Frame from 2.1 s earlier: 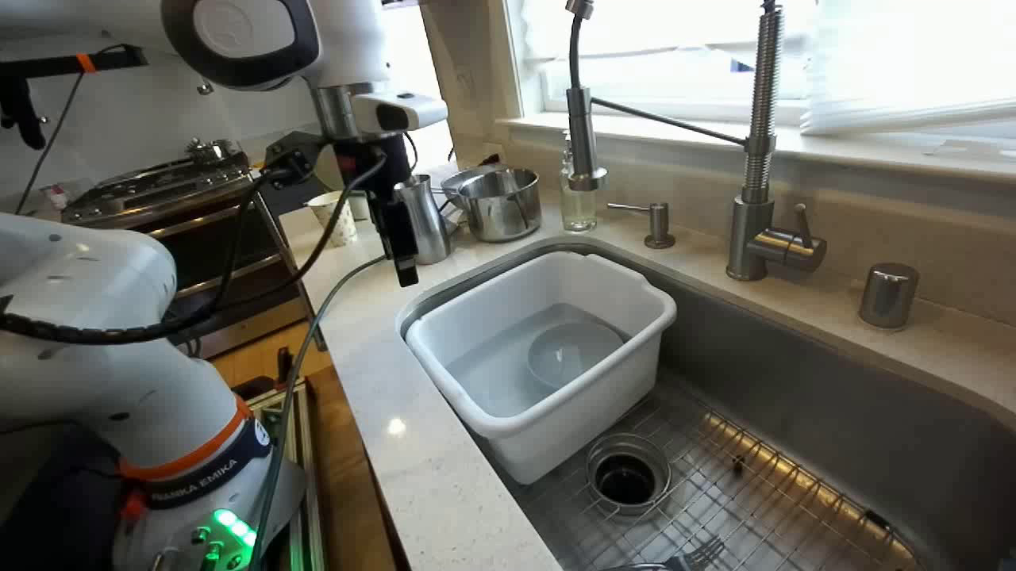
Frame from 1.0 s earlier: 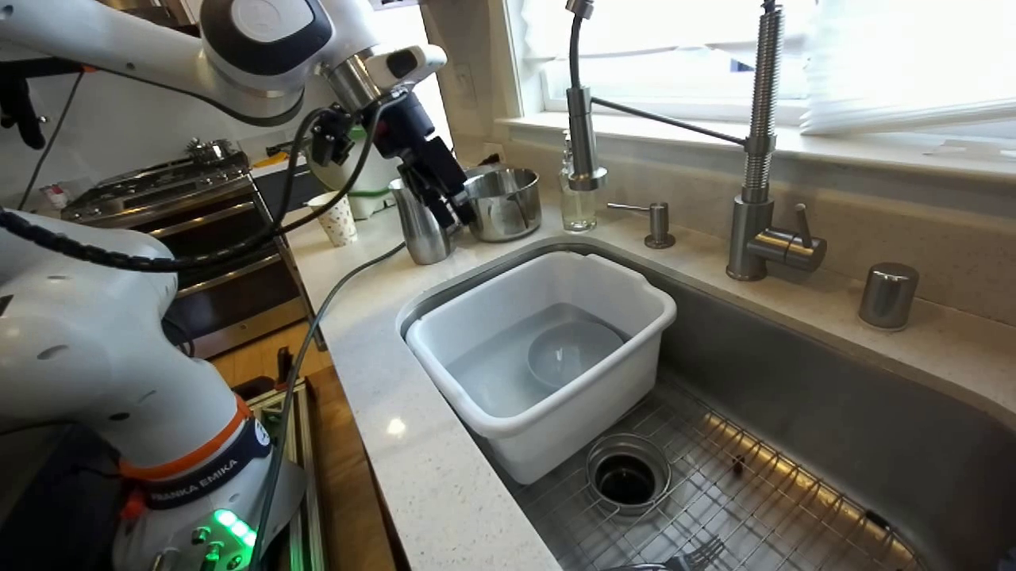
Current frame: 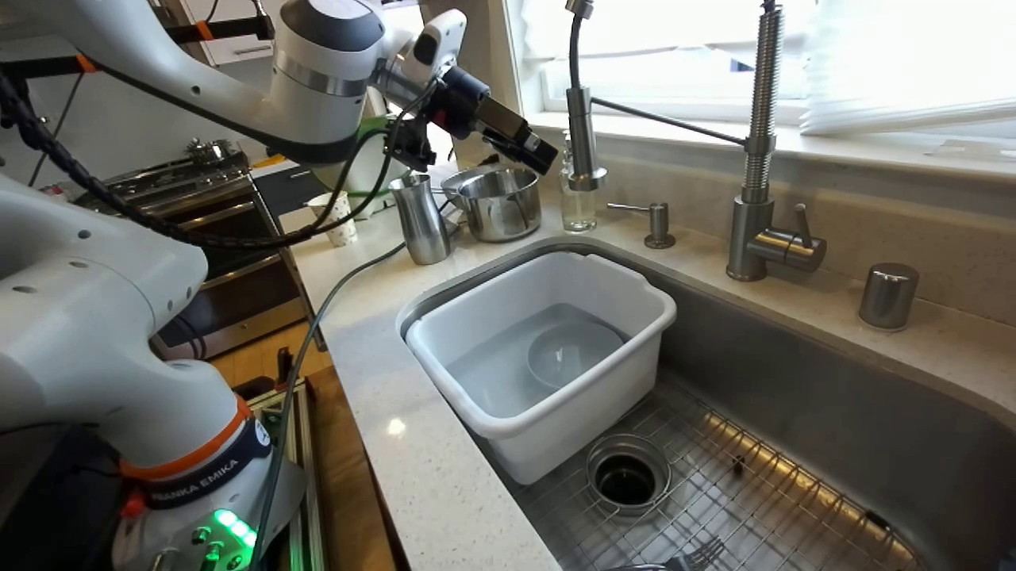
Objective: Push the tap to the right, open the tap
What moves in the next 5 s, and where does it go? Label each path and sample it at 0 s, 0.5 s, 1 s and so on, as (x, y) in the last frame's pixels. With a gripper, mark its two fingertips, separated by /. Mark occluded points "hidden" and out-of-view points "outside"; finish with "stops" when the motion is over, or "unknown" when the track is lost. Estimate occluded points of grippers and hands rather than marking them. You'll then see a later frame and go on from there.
steel faucet spout with spray head: (583, 133) (583, 133) (584, 134) (586, 138) (600, 144) (624, 150) (640, 152) (656, 154) stops
gripper: (554, 158)/(547, 169) (578, 137)/(568, 144) (595, 138)/(584, 144) (612, 151)/(594, 158) (636, 170)/(607, 179) (659, 179)/(620, 191) (685, 192)/(636, 204) (673, 221)/(624, 223) (650, 225)/(595, 224) (657, 227)/(588, 214) (669, 216)/(598, 206)

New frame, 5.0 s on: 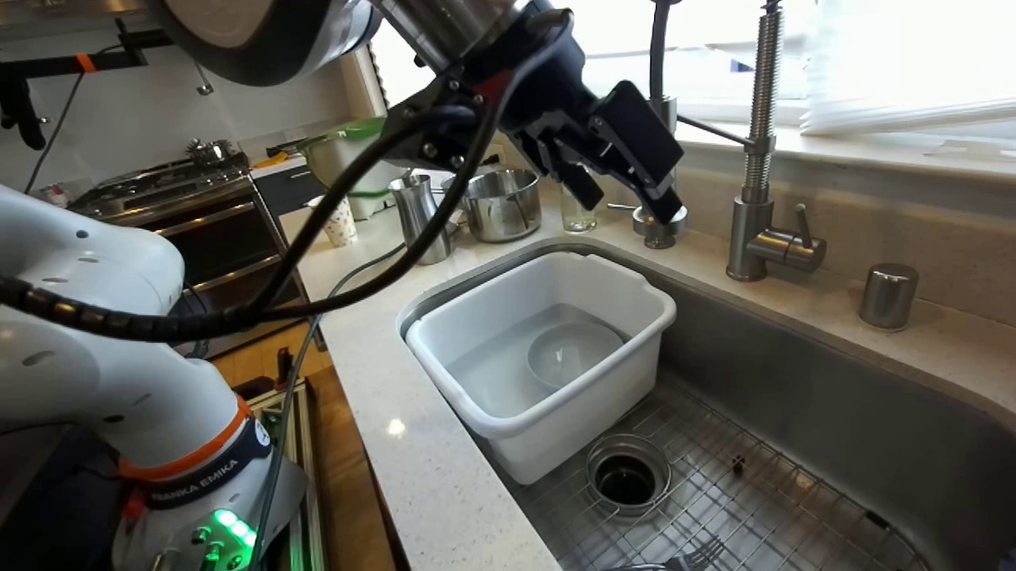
gripper: (669, 216)/(598, 206) (763, 205)/(660, 190) (808, 203)/(701, 179) (842, 224)/(739, 189) (865, 214)/(767, 182) (870, 216)/(777, 186) (867, 228)/(779, 199) (886, 234)/(794, 208) (891, 234)/(798, 209) (886, 235)/(795, 209) (881, 239)/(793, 210)

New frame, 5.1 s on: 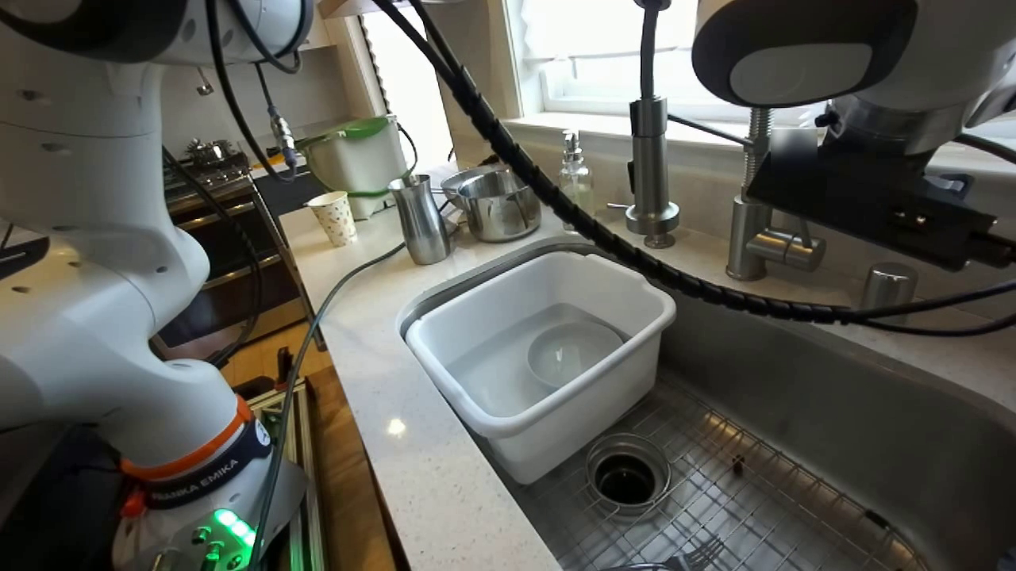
gripper: (882, 240)/(794, 210) (877, 247)/(793, 212) (863, 256)/(783, 219) (873, 255)/(791, 219) (900, 258)/(812, 224) (912, 251)/(816, 220) (943, 216)/(817, 187) (860, 155)/(730, 127) (720, 95)/(602, 66) (625, 62)/(520, 39) (583, 78)/(486, 52)

